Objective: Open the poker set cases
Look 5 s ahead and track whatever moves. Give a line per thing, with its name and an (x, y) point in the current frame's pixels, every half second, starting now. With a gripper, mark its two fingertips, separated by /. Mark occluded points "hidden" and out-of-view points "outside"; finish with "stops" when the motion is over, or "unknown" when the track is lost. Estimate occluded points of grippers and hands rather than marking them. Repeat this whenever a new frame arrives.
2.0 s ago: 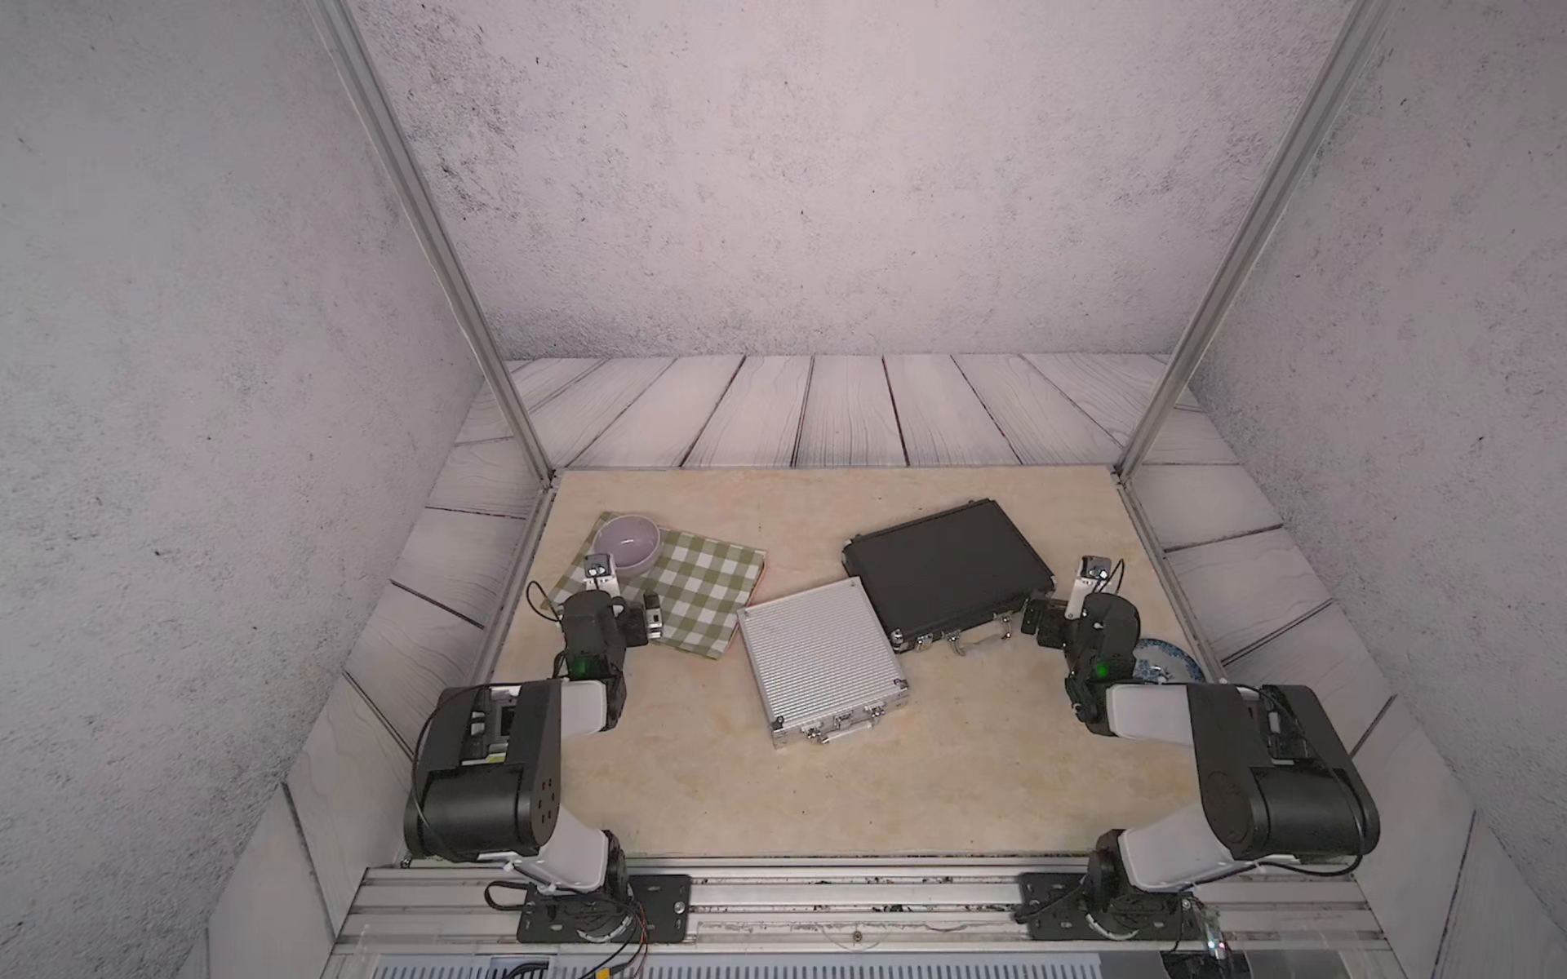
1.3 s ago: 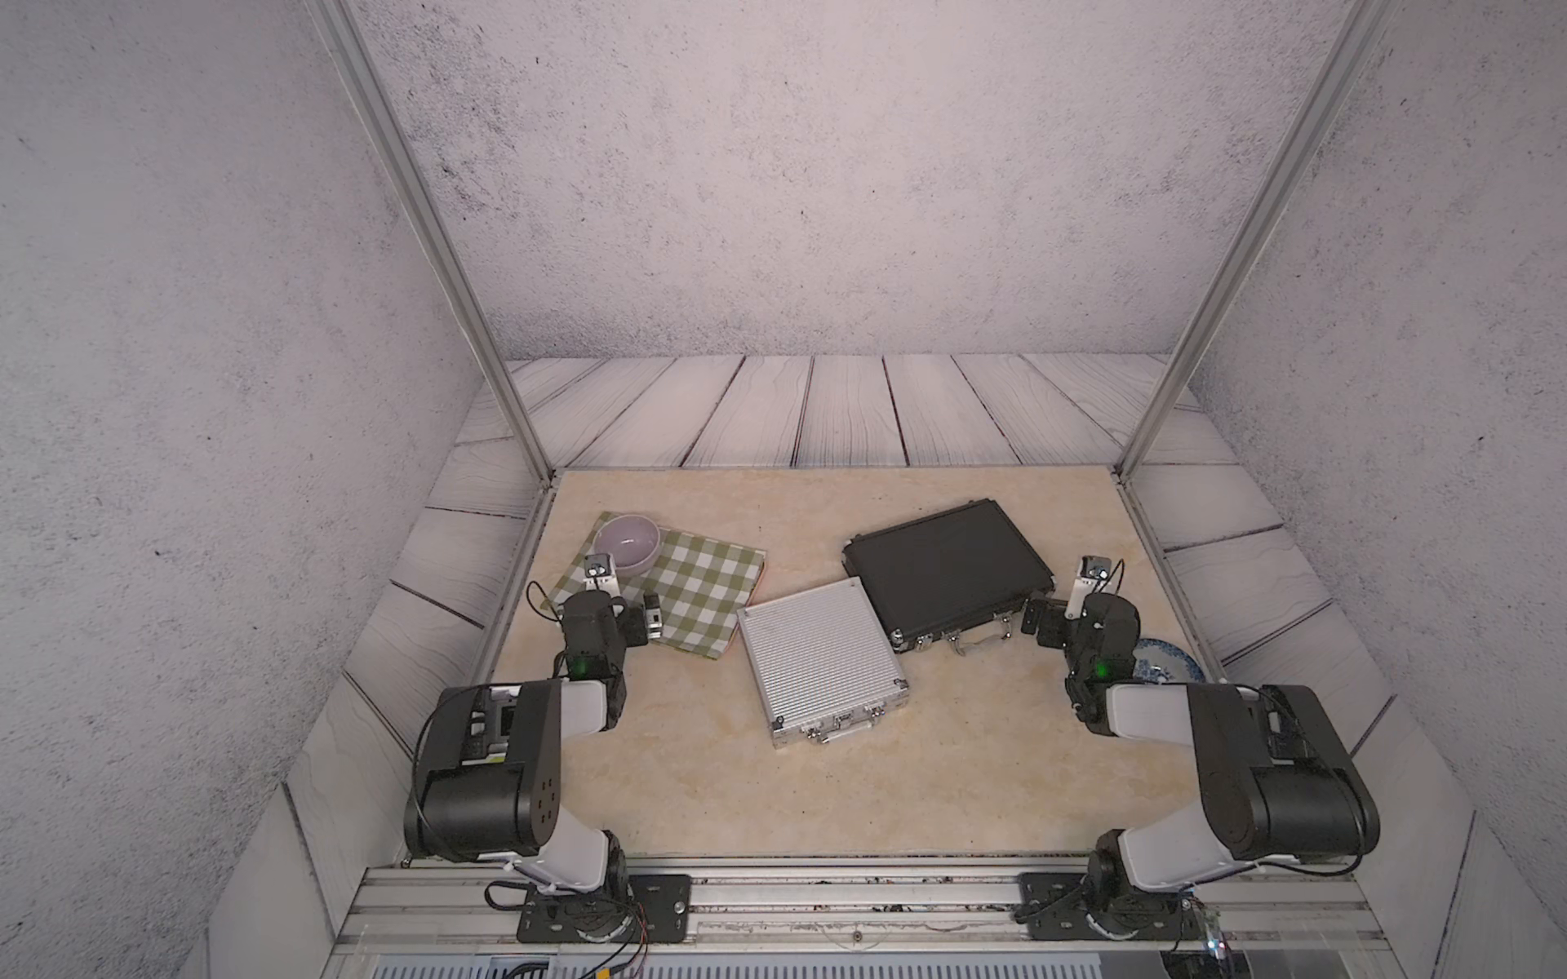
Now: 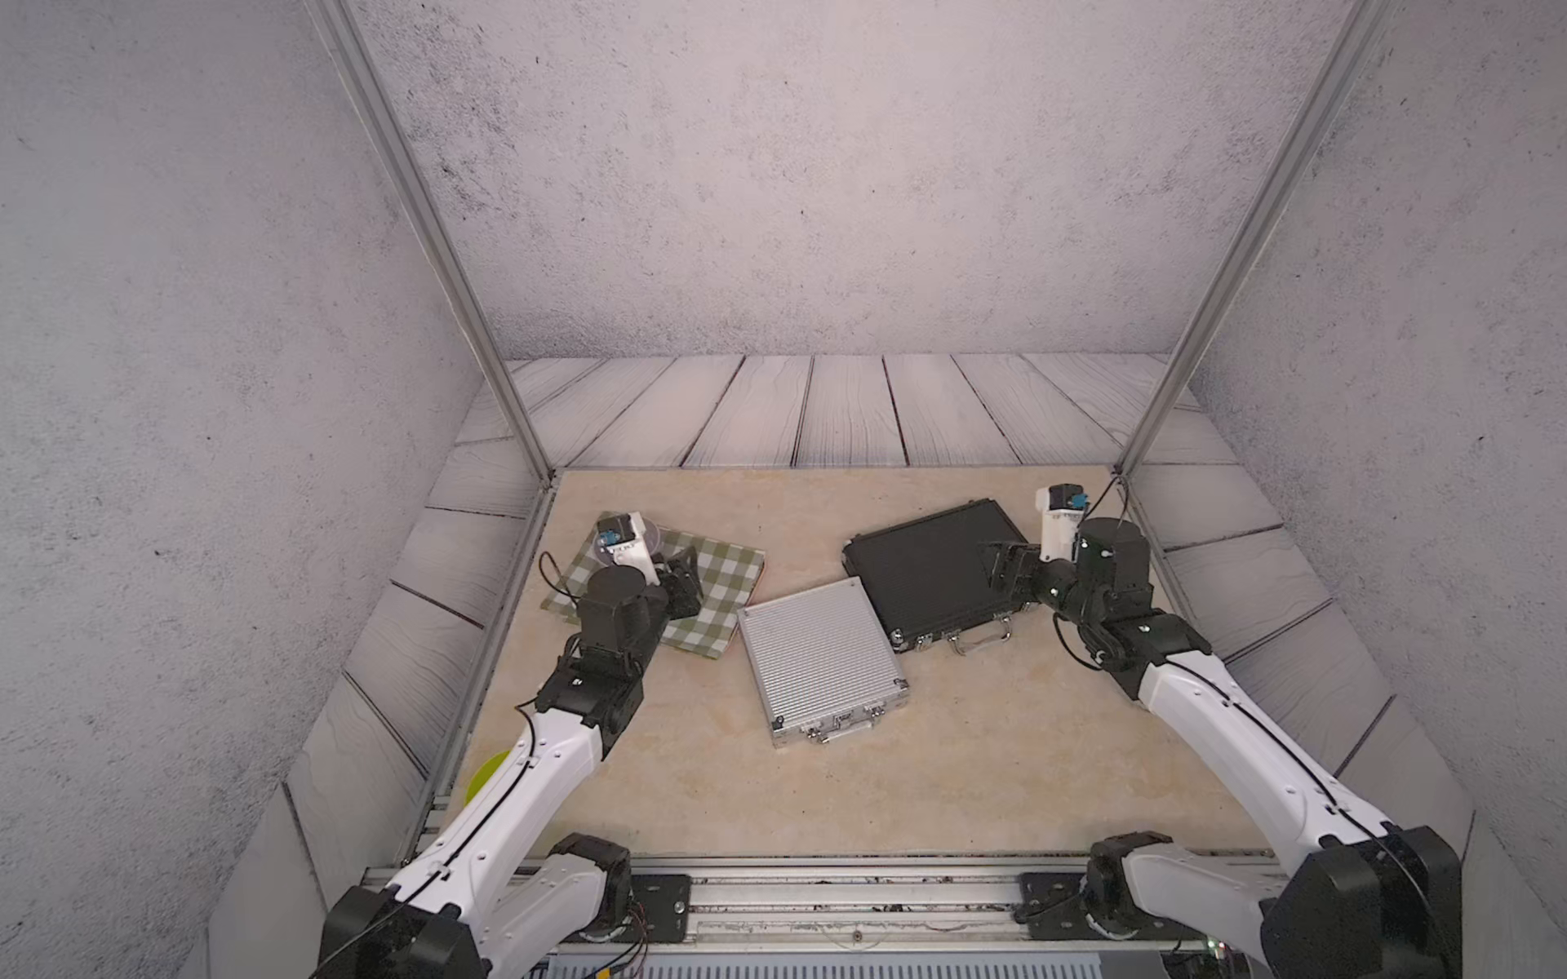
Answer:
robot's left gripper: (661, 558)/(691, 550) (721, 652)/(748, 645) (749, 679)/(773, 669) (755, 670)/(778, 659) (742, 660)/(769, 646) (727, 654)/(757, 639) (723, 660)/(753, 643) (687, 665)/(722, 651) (696, 677)/(730, 663) (724, 689)/(749, 670) (740, 710)/(761, 689)
robot's right gripper: (978, 546)/(1017, 549) (901, 664)/(928, 660) (880, 678)/(909, 676) (874, 686)/(903, 685) (862, 704)/(890, 701) (853, 712)/(880, 708) (845, 698)/(877, 692) (846, 724)/(868, 698) (833, 781)/(852, 750) (849, 764)/(876, 741) (842, 757)/(868, 743)

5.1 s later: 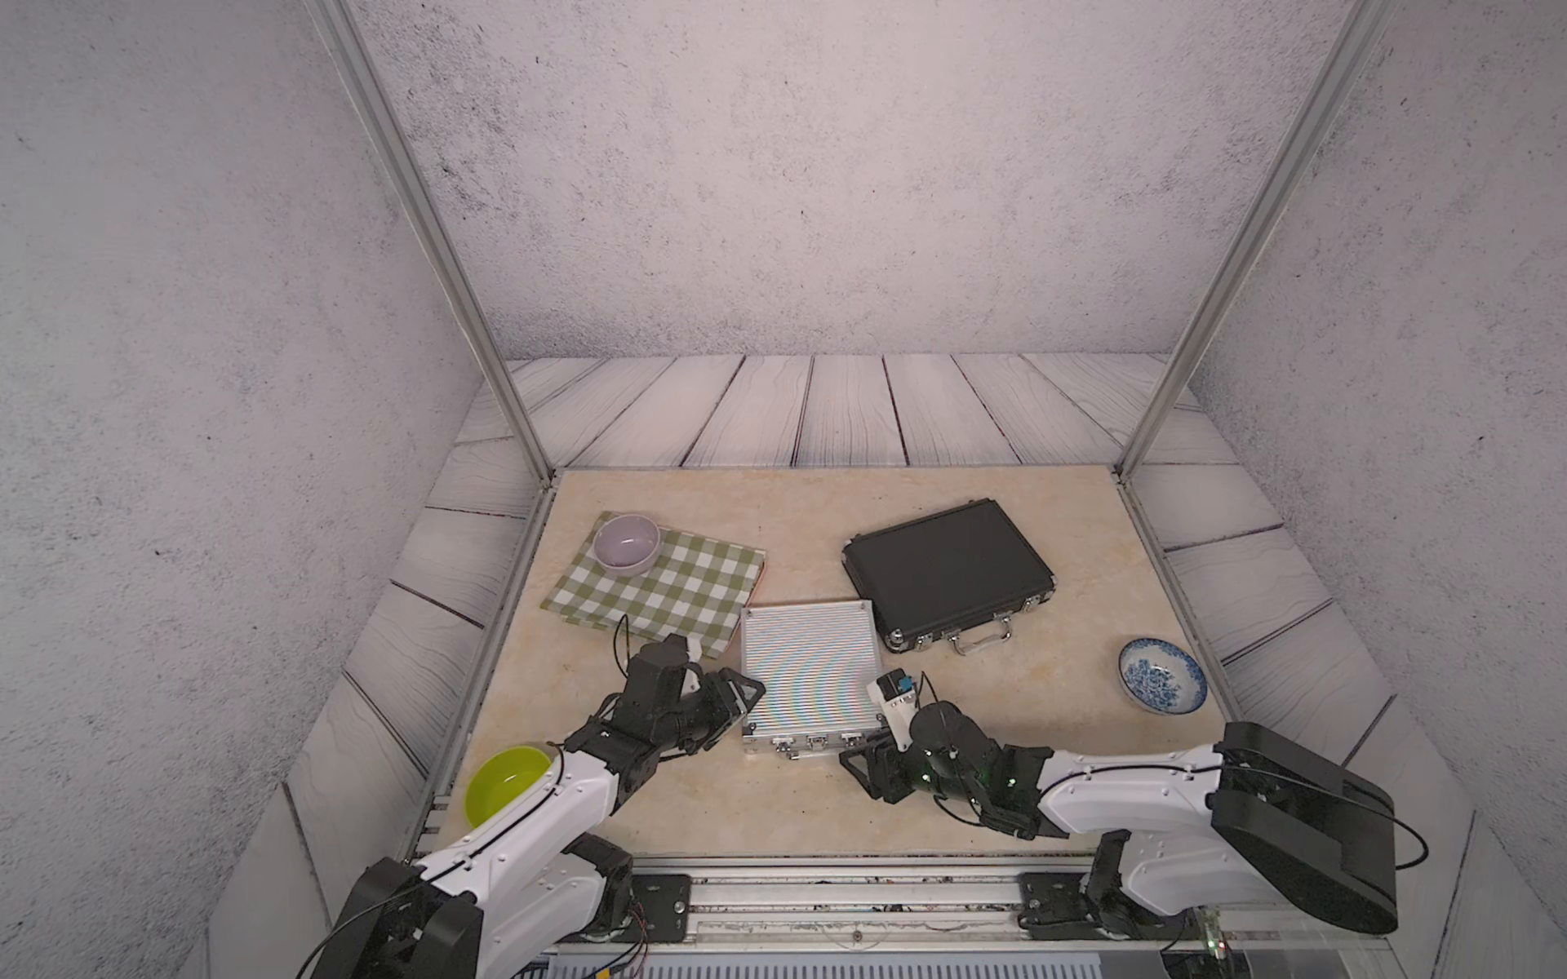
robot's left gripper: (741, 709)/(763, 688) (744, 706)/(764, 685) (746, 706)/(765, 684) (744, 706)/(765, 684) (722, 673)/(753, 659) (770, 688)/(788, 723) (800, 716)/(807, 752) (809, 726)/(814, 752) (808, 730)/(812, 752) (811, 727)/(813, 740) (807, 742)/(809, 757)
robot's right gripper: (841, 757)/(867, 743) (836, 754)/(865, 741) (828, 759)/(854, 747) (822, 756)/(843, 743) (815, 748)/(837, 729) (863, 710)/(888, 685) (876, 705)/(905, 677) (881, 701)/(911, 671) stops

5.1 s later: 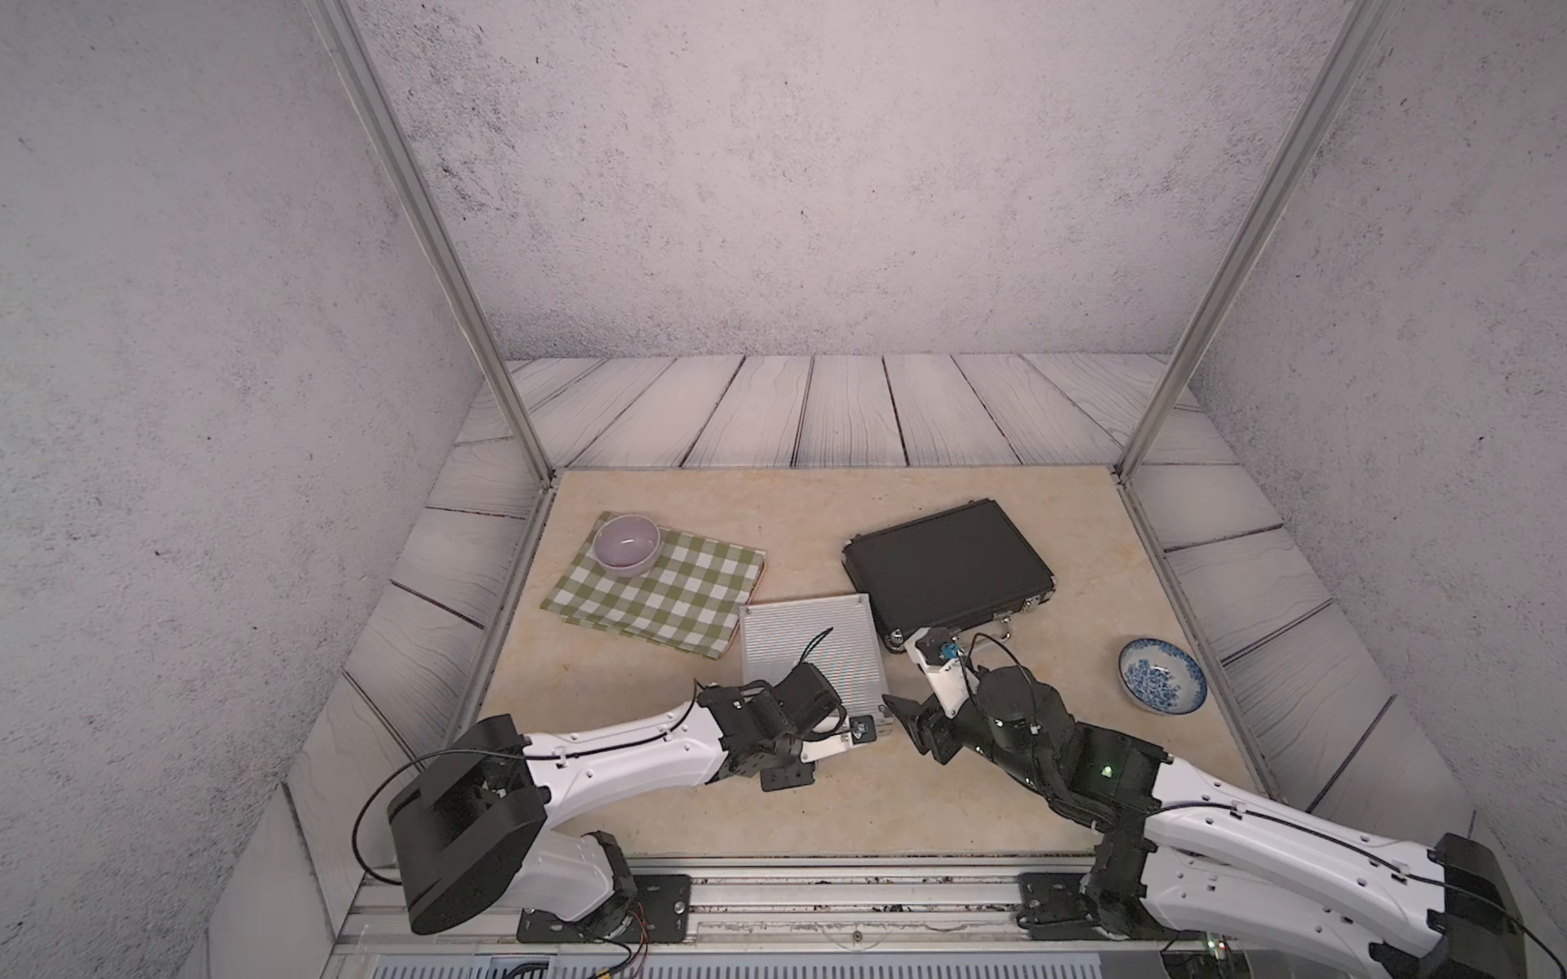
robot's left gripper: (803, 740)/(805, 756) (802, 731)/(803, 738) (803, 696)/(804, 703) stops
robot's right gripper: (886, 694)/(919, 664) (888, 694)/(921, 663) (886, 686)/(914, 649) (854, 704)/(863, 644) (823, 722)/(822, 661) (809, 723)/(807, 670) (807, 728)/(806, 676) (801, 724)/(802, 675) (809, 726)/(812, 674) (803, 732)/(803, 680) (800, 731)/(799, 683)

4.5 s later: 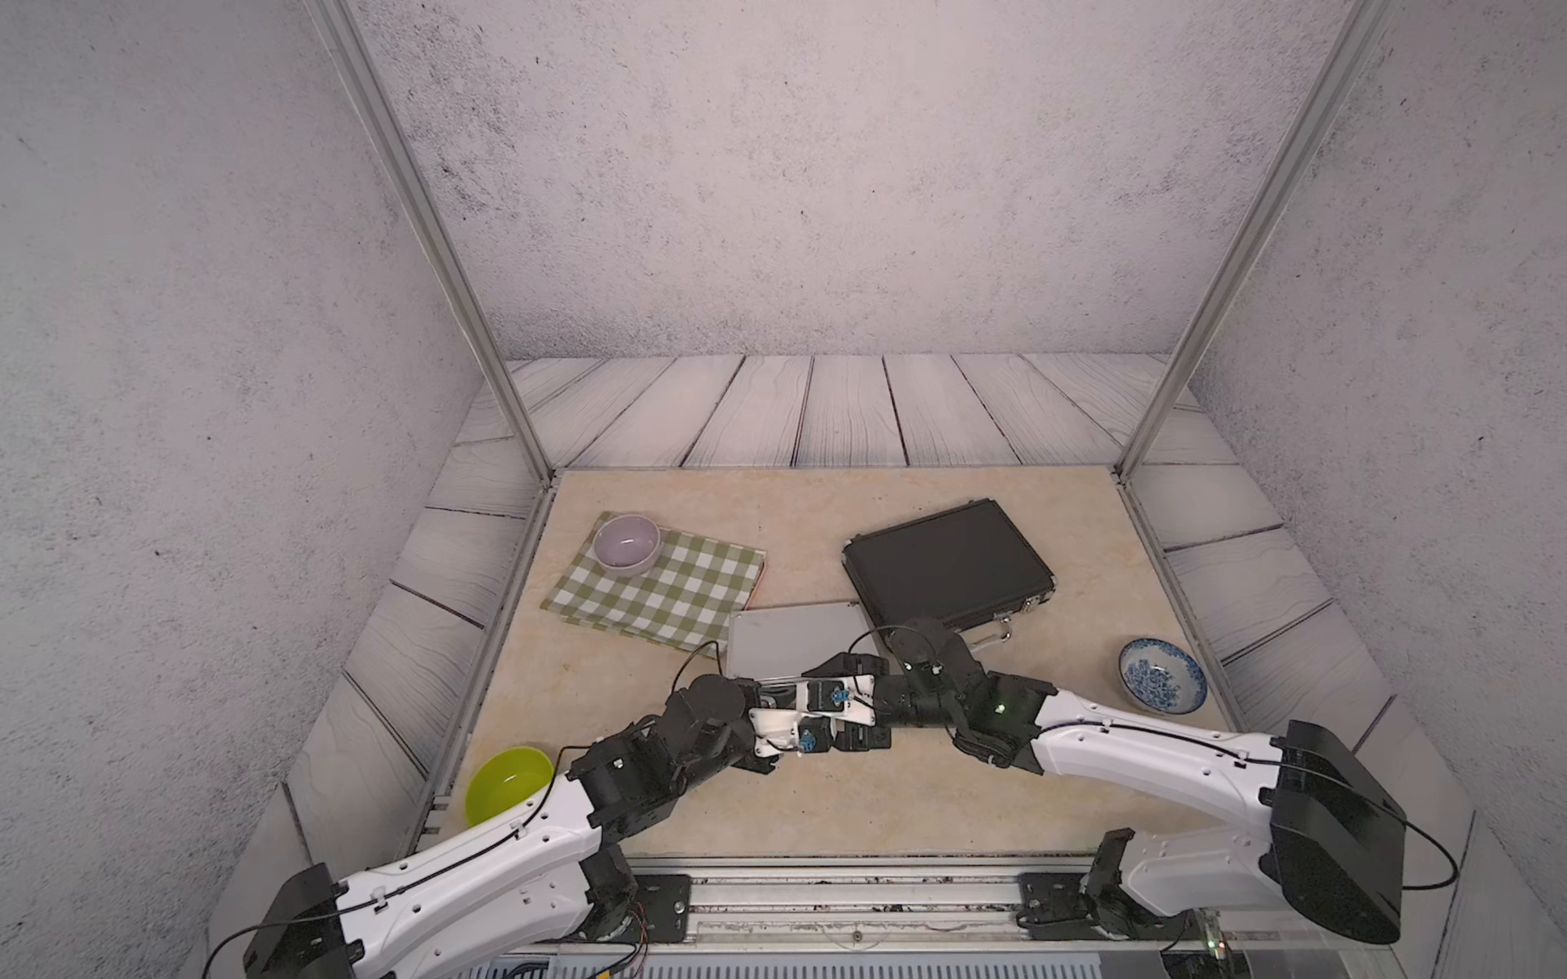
robot's left gripper: (794, 689)/(795, 696) (794, 693)/(795, 700) (791, 692)/(792, 699) (792, 693)/(793, 700) (791, 692)/(793, 699) (791, 692)/(793, 699) (789, 702)/(790, 709) (794, 718)/(794, 724) (793, 722)/(793, 729) (796, 692)/(800, 721) (796, 666)/(807, 697)
robot's right gripper: (803, 732)/(803, 680) (800, 731)/(799, 683) (801, 734)/(799, 688) (800, 738)/(797, 695) (807, 751)/(802, 709) (806, 755)/(802, 707) (831, 753)/(836, 703) (851, 737)/(864, 686) (855, 745)/(869, 696) (858, 746)/(873, 698) (846, 756)/(862, 718)

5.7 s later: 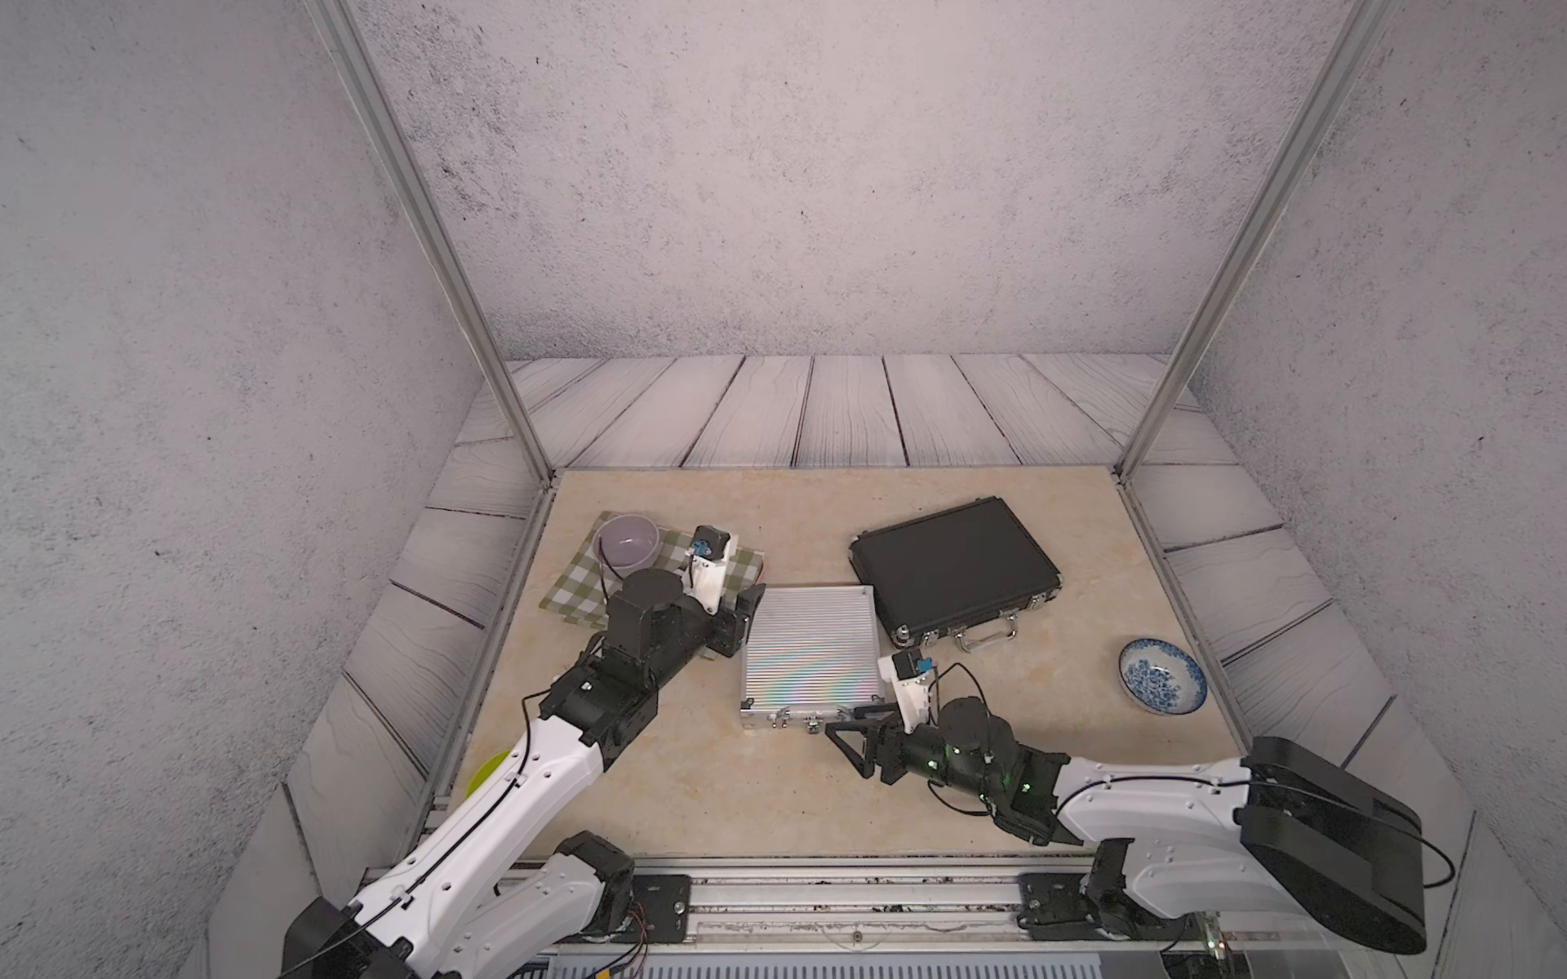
robot's left gripper: (723, 570)/(760, 585) (687, 571)/(729, 579) (675, 568)/(717, 575) (663, 566)/(707, 571) (661, 564)/(705, 568) (660, 565)/(704, 569) (654, 564)/(698, 566) (644, 561)/(690, 562) (642, 560)/(688, 562) (652, 576)/(695, 575) (714, 674)/(744, 661)
robot's right gripper: (827, 727)/(853, 713) (810, 748)/(841, 729) (808, 766)/(837, 738) (795, 768)/(823, 734) (788, 771)/(821, 735) (787, 772)/(821, 736) (786, 752)/(825, 731) (784, 739)/(821, 725) (772, 762)/(805, 730) (795, 709)/(834, 683) (866, 678)/(907, 674)

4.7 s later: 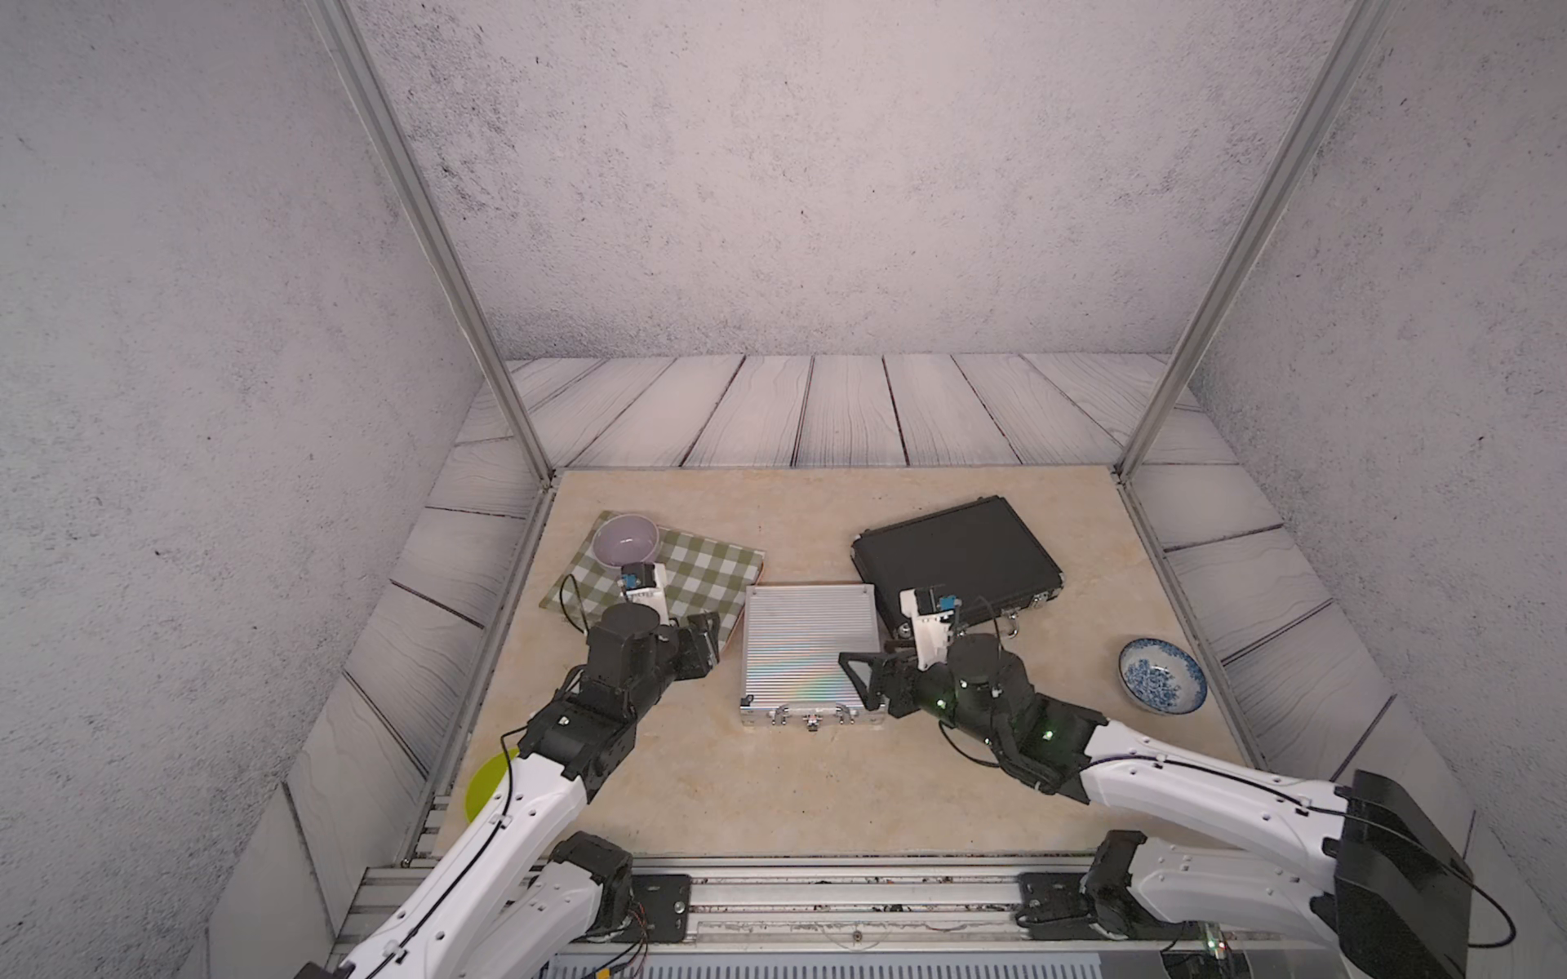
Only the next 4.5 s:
silver poker case: (810, 653) (810, 653) (810, 653) (810, 653) (808, 663) (806, 679) (807, 693) (808, 681) (810, 665) (808, 661)
robot's left gripper: (677, 623)/(714, 616) (727, 683)/(753, 671) (734, 683)/(760, 672) (739, 684)/(761, 674) (735, 677)/(757, 666) (728, 657)/(749, 644) (730, 639)/(751, 624) (731, 605)/(751, 587) (729, 573)/(746, 551) (723, 566)/(742, 534)
robot's right gripper: (840, 659)/(882, 647) (860, 697)/(898, 695) (845, 703)/(880, 704) (843, 700)/(877, 701) (848, 690)/(880, 688) (849, 665)/(879, 661) (853, 640)/(882, 638) (854, 597)/(881, 604) (853, 552)/(876, 567) (851, 527)/(875, 547)

